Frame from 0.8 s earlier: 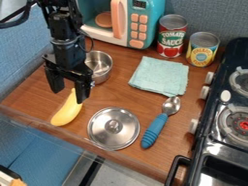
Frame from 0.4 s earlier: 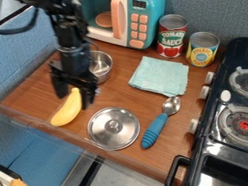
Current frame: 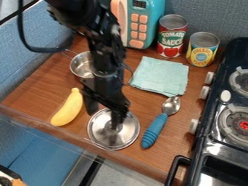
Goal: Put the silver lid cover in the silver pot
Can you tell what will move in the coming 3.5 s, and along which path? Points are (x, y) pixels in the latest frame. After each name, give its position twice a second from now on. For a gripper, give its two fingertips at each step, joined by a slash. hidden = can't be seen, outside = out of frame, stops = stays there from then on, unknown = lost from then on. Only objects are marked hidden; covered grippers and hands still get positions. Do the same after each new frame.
silver lid: (114, 129) (112, 128) (111, 127) (106, 106) (96, 75) (88, 65) stops
black robot gripper: (92, 113)/(115, 126) (99, 117)/(116, 126) (105, 121)/(116, 126) (104, 101)/(112, 105) (94, 70)/(102, 74) (85, 61)/(93, 64) stops

